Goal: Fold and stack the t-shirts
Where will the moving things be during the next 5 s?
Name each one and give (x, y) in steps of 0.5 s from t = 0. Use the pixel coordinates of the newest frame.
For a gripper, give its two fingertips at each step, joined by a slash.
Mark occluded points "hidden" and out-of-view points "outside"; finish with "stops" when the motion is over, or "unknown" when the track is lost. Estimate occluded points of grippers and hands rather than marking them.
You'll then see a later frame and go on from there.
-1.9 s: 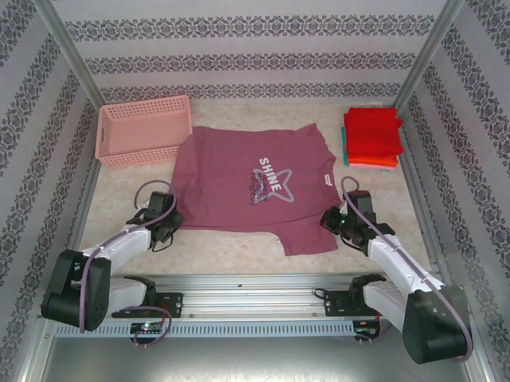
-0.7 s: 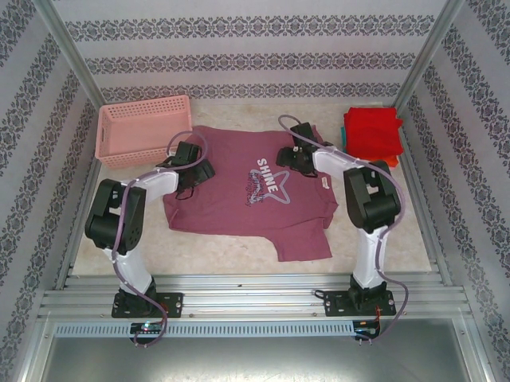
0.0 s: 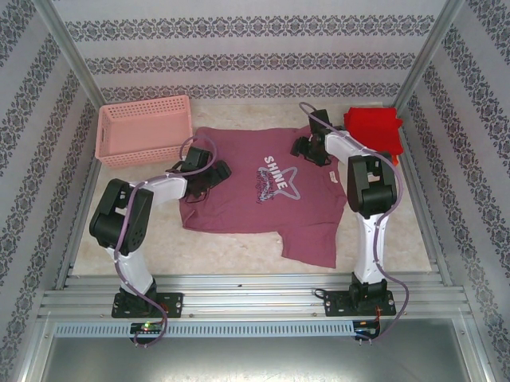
pink plastic basket: (144, 131) (144, 131) (144, 131) (144, 131) (142, 130) (139, 128) (134, 128) stops
robot's left gripper: (205, 186)/(225, 172) (194, 188)/(215, 172) (183, 208)/(198, 197) (199, 159)/(218, 150) (186, 154)/(204, 144) (177, 157)/(191, 148) (166, 160)/(178, 149) (192, 174)/(207, 165) (204, 183)/(218, 174) (199, 175)/(212, 166) (175, 197)/(189, 184)
robot's right gripper: (297, 153)/(312, 160) (320, 153)/(335, 160) (304, 143)/(321, 149) (292, 154)/(310, 159) (294, 165)/(312, 170) (295, 167)/(313, 171) (298, 180)/(316, 184) (307, 185)/(326, 190) (302, 196)/(321, 202) (295, 186)/(313, 192) (296, 188)/(315, 193)

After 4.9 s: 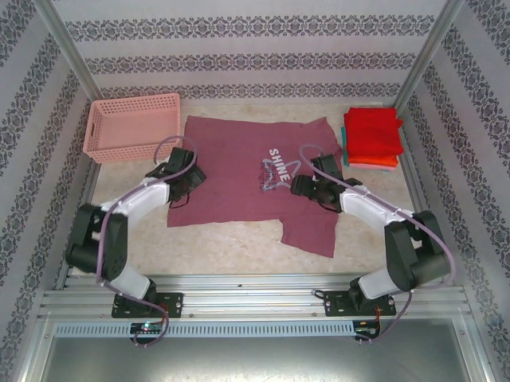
robot's left gripper: (181, 189)/(197, 176) (165, 223)/(176, 212) (167, 227)/(174, 219) (167, 228)/(169, 226) stops
robot's right gripper: (296, 186)/(315, 192) (296, 193)/(316, 197) (296, 193)/(315, 198) (296, 195)/(316, 199) (312, 212)/(333, 219) (314, 241)/(329, 247) (315, 236)/(328, 243) (317, 232)/(330, 239) (321, 230)/(333, 236) (327, 230)/(332, 232) (323, 234)/(331, 238)

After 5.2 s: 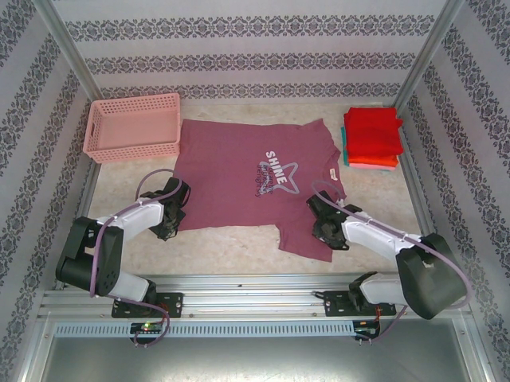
maroon printed t-shirt: (259, 181) (259, 181) (261, 181) (261, 174) (260, 167) (260, 163) stops
robot's left gripper: (168, 227)/(168, 227) (168, 227)/(168, 227) (168, 221)/(168, 221) (169, 202)/(169, 202) (171, 185)/(171, 185) (171, 179)/(171, 179) (172, 173)/(172, 173) (173, 172)/(173, 172) (175, 171)/(175, 171) (177, 170)/(177, 170) (178, 166)/(178, 166)
robot's right gripper: (322, 233)/(330, 238) (319, 231)/(319, 231) (326, 231)/(326, 231) (328, 212)/(328, 212) (331, 195)/(331, 195) (326, 187)/(326, 187) (324, 175)/(324, 175) (324, 172)/(324, 172) stops

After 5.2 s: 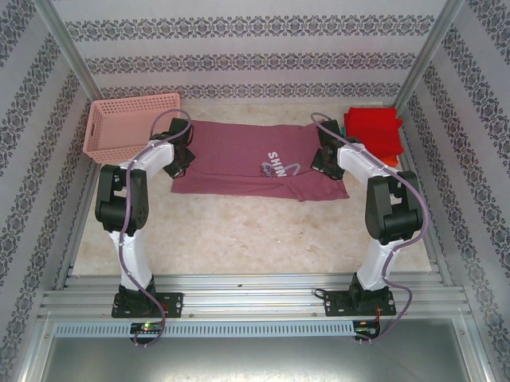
maroon printed t-shirt: (260, 160) (260, 160) (260, 160) (260, 160) (260, 160) (260, 160) (260, 160) (260, 160) (259, 160) (259, 161) (259, 174)
robot's left gripper: (179, 167)/(179, 167) (173, 173)/(188, 160) (191, 181)/(206, 170) (193, 186)/(205, 178) (192, 186)/(204, 178) (193, 186)/(204, 178) (193, 186)/(204, 177) (193, 186)/(204, 178) (192, 186)/(204, 178) (192, 187)/(204, 178) (188, 201)/(200, 191)
robot's right gripper: (326, 170)/(326, 170) (318, 163)/(333, 170) (301, 183)/(315, 188) (299, 196)/(301, 196) (299, 172)/(299, 172) (290, 156)/(304, 152) (297, 179)/(315, 184) (298, 172)/(313, 178) (298, 154)/(315, 160) (301, 165)/(318, 171) (301, 187)/(319, 195)

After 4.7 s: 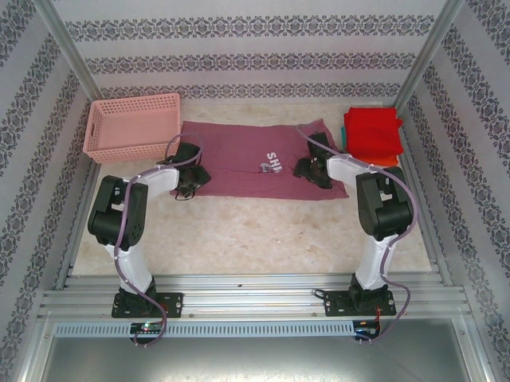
maroon printed t-shirt: (258, 161) (259, 180) (256, 195) (255, 197) (257, 198) (263, 198) (264, 199) (265, 200) (267, 199) stops
robot's left gripper: (191, 189)/(204, 180) (185, 209)/(198, 199) (182, 230)/(195, 219) (180, 202)/(197, 188) (171, 201)/(191, 186) (171, 197)/(193, 181) (185, 163)/(198, 152) (183, 153)/(193, 144) (185, 156)/(195, 146) (189, 153)/(199, 145) (192, 155)/(199, 148)
robot's right gripper: (300, 173)/(318, 179) (300, 201)/(319, 208) (310, 210)/(329, 217) (314, 203)/(333, 210) (277, 185)/(295, 190) (298, 191)/(315, 198) (295, 188)/(312, 194) (289, 185)/(306, 191) (289, 181)/(305, 189) (289, 185)/(305, 193) (290, 188)/(306, 195)

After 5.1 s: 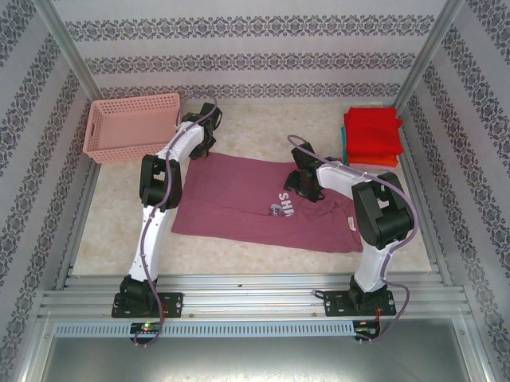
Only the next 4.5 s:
robot's left gripper: (192, 155)/(199, 149) (194, 153)/(196, 151) (195, 153)/(195, 153) (190, 166)/(190, 166) (188, 164)/(188, 164) (189, 164)/(189, 164) (190, 157)/(190, 157) (193, 147)/(193, 147) (192, 157)/(192, 157) (186, 160)/(186, 160)
robot's right gripper: (291, 188)/(307, 196) (292, 189)/(308, 196) (302, 163)/(318, 170) (327, 159)/(338, 164) (334, 159)/(341, 163) (337, 161)/(337, 161) (344, 161)/(344, 161) (349, 174)/(349, 174) (351, 190)/(351, 190) (354, 203)/(354, 203)

